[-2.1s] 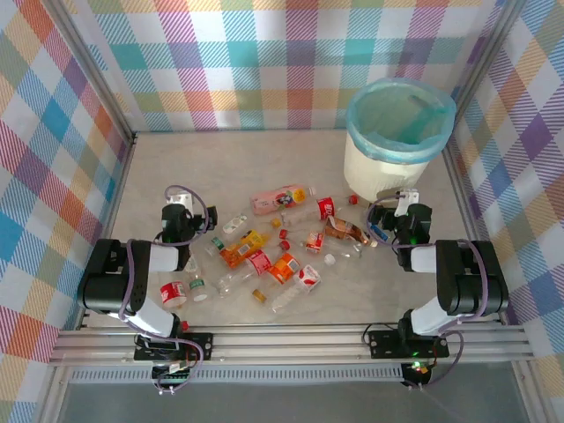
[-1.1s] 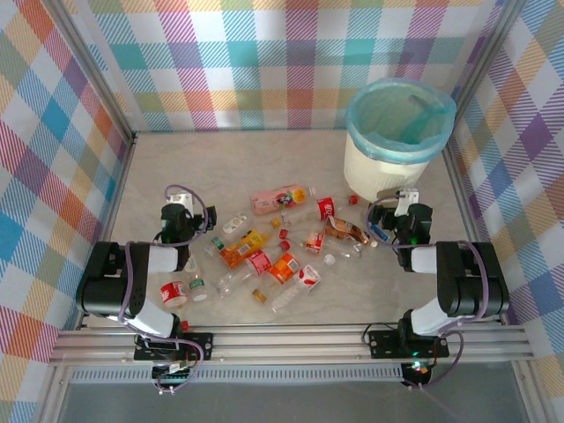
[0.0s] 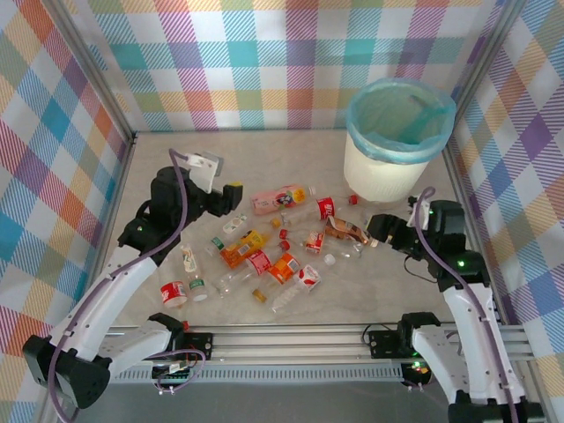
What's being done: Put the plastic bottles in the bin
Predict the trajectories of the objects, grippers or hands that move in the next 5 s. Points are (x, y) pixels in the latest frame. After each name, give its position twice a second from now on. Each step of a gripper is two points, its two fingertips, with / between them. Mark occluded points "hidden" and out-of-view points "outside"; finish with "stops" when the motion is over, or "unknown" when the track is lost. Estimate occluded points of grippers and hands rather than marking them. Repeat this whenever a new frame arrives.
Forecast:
pink-label plastic bottle: (281, 198) (281, 198) (281, 198) (280, 197) (278, 196) (277, 195) (274, 192) (271, 190) stops
robot's left gripper: (215, 174)/(239, 184) (229, 192)/(250, 207) (246, 194)/(262, 211) (257, 190)/(270, 205) (257, 193)/(269, 207) (254, 186)/(267, 199) (251, 183)/(265, 194) (249, 182)/(264, 193) stops
robot's right gripper: (369, 222)/(386, 230) (310, 194)/(329, 201) (300, 182)/(318, 189) (301, 184)/(318, 191) (293, 184)/(311, 193) (288, 178)/(308, 190) (283, 175)/(305, 191) (284, 179)/(298, 191) stops

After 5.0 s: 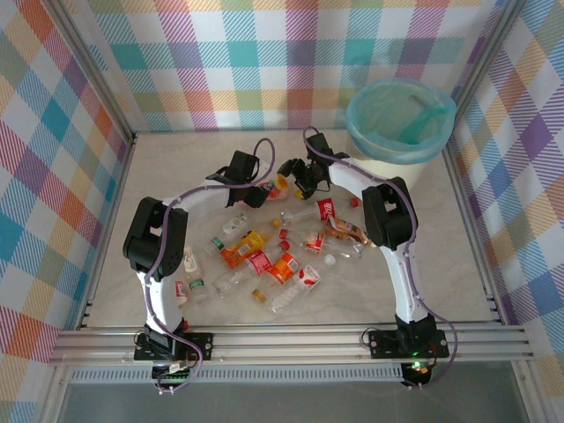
pink-label plastic bottle: (268, 190) (268, 190) (268, 190) (265, 180) (249, 160) (259, 125) (335, 100) (399, 108) hidden hidden hidden
robot's left gripper: (246, 184)/(261, 195) (245, 184)/(261, 195) (245, 184)/(261, 195) (242, 181)/(260, 192) (213, 136)/(239, 146) (194, 115)/(221, 121) (274, 100)/(293, 106) (327, 121)/(343, 127) (323, 137)/(340, 143) (316, 144)/(335, 151) (269, 153)/(291, 160)
robot's right gripper: (282, 177)/(295, 191) (288, 178)/(300, 192) (289, 180)/(295, 190) (289, 174)/(294, 182) (272, 145)/(278, 152) (272, 89)/(282, 92) (390, 55)/(405, 56) (414, 83)/(428, 84) (382, 111)/(393, 111) (373, 120)/(392, 119) (363, 101)/(384, 101)

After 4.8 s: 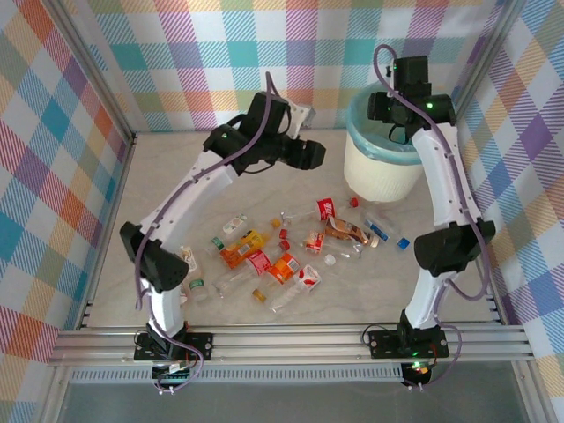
clear red-label cola bottle: (172, 284) (172, 284) (172, 284) (172, 284) (172, 284) (172, 285) (167, 258) (156, 212) (160, 171) (221, 153) (282, 135)
robot's left gripper: (301, 147)/(321, 154) (220, 173)/(244, 177) (176, 222)/(200, 215) (145, 256)/(163, 237) (146, 274)/(166, 254) (149, 278)/(171, 258) (152, 276)/(168, 262) (124, 236)/(139, 223) (144, 130)/(161, 121) (240, 106)/(253, 107) (275, 105)/(284, 108)
robot's right gripper: (375, 106)/(395, 107) (318, 132)/(338, 130) (251, 204)/(268, 200) (243, 213)/(259, 210) (247, 221)/(263, 217) (247, 223)/(263, 219) (247, 224)/(262, 220) (245, 215)/(261, 211) (274, 155)/(291, 152) (282, 148)/(298, 134) (273, 146)/(286, 133)

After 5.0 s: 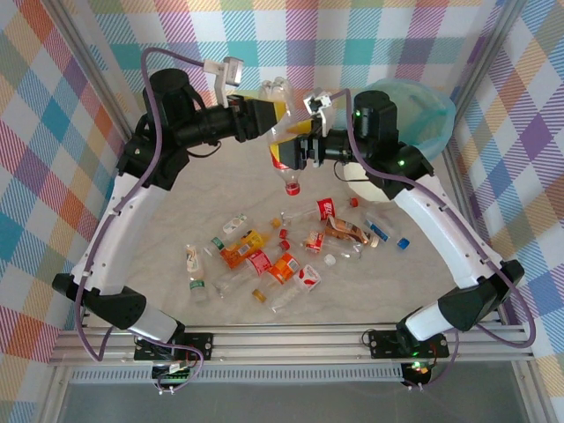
clear red-label cola bottle: (282, 135) (291, 137) (349, 99) (372, 88) (382, 90) (379, 101) hidden hidden hidden (407, 137) (407, 137)
robot's left gripper: (275, 105)/(284, 108) (283, 105)/(296, 109) (244, 80)/(267, 86) (254, 94)/(278, 98) (255, 96)/(280, 99) (260, 104)/(286, 105) (259, 107)/(286, 108) (245, 120)/(275, 125) (213, 165)/(245, 170) (213, 211)/(242, 217) (221, 211)/(247, 222)
robot's right gripper: (273, 146)/(286, 133) (276, 145)/(286, 134) (332, 102)/(351, 94) (375, 77)/(396, 75) (367, 90)/(387, 89) (363, 110)/(388, 110) (362, 110)/(391, 111) (361, 100)/(389, 102) (293, 148)/(318, 131) (286, 207)/(290, 180) (288, 223)/(286, 199)

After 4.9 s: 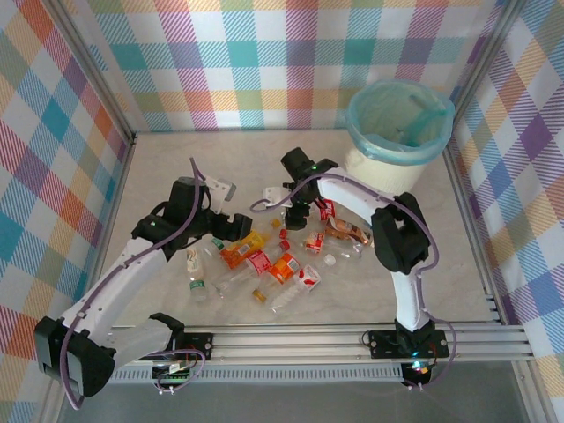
clear red-label cola bottle: (316, 211) (316, 211) (316, 210) (310, 186) (304, 162) (306, 139) (335, 121) (365, 103) (381, 99) (374, 115) (370, 126)
robot's left gripper: (222, 210)/(248, 221) (217, 206)/(244, 218) (213, 206)/(241, 218) (211, 205)/(239, 217) (206, 167)/(236, 179) (210, 123)/(241, 136) (231, 103)/(258, 114) (262, 114)/(285, 124) (264, 119)/(287, 128) (264, 121)/(287, 130) (269, 124)/(291, 132)
robot's right gripper: (288, 224)/(286, 201) (291, 224)/(287, 200) (289, 225)/(286, 203) (285, 216)/(283, 199) (272, 183)/(274, 164) (274, 128)/(282, 105) (344, 78)/(365, 60) (361, 77)/(384, 63) (362, 51)/(386, 37) (350, 97)/(370, 88) (355, 103)/(380, 94)

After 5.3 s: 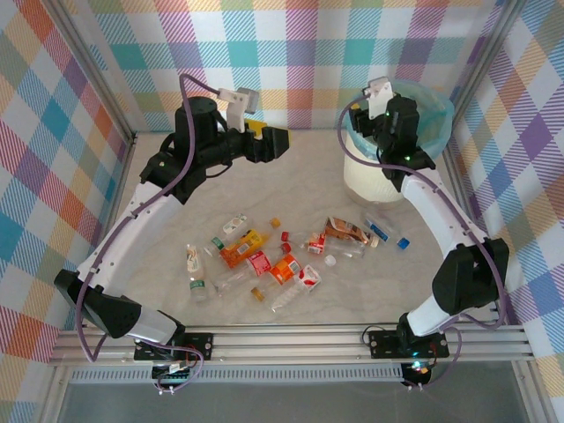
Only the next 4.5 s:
robot's left gripper: (268, 127)/(291, 134) (264, 127)/(288, 133) (242, 134)/(272, 136) (181, 183)/(210, 174) (191, 209)/(218, 208) (202, 209)/(228, 215) stops
robot's right gripper: (358, 105)/(383, 96) (362, 103)/(389, 96) (326, 110)/(350, 98) (265, 175)/(281, 169) (268, 212)/(284, 218) (269, 213)/(284, 223) (264, 214)/(278, 225) (262, 209)/(272, 219) stops

